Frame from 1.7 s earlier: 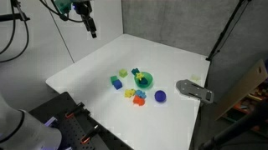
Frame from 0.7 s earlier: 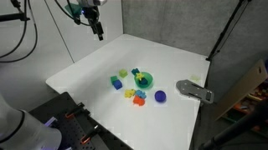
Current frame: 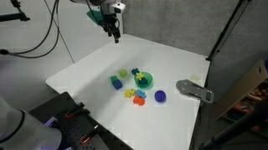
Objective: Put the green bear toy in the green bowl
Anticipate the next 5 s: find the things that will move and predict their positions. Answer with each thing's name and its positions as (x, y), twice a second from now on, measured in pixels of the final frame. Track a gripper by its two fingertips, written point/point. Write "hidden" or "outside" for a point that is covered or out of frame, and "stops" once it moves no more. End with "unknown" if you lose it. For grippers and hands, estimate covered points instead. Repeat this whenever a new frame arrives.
dark green bear toy: (135, 72) (135, 72) (135, 72) (135, 72) (135, 72) (135, 72) (135, 72) (136, 70) (138, 66) (142, 62) (148, 64)
gripper: (117, 43)/(111, 37) (124, 48)/(117, 43) (129, 54)/(121, 50) (134, 60)/(127, 56) (135, 67)/(128, 64) (137, 71)/(130, 68) (138, 72)/(131, 69) (136, 73)/(131, 71) (137, 68)/(134, 67) (142, 63)/(139, 62) (148, 63)/(145, 61)

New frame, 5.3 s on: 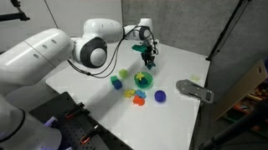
dark green bear toy: (150, 65) (149, 69) (145, 74) (144, 84) (145, 85) (147, 81) (148, 78) (148, 78) (147, 80) stops
gripper: (149, 67)/(146, 65) (148, 70)/(145, 69) (145, 75)/(142, 73) (142, 85)/(140, 84) (142, 86)/(140, 85) (145, 83)/(143, 81) (146, 80)/(144, 78) (146, 77)/(143, 75) (148, 71)/(144, 67) (145, 62)/(140, 58) (137, 60)/(131, 55)

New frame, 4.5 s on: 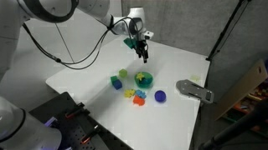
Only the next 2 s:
gripper: (145, 63)/(140, 58) (137, 60)/(132, 55) (129, 60)/(122, 54) (125, 53)/(116, 48) (125, 40)/(115, 35)

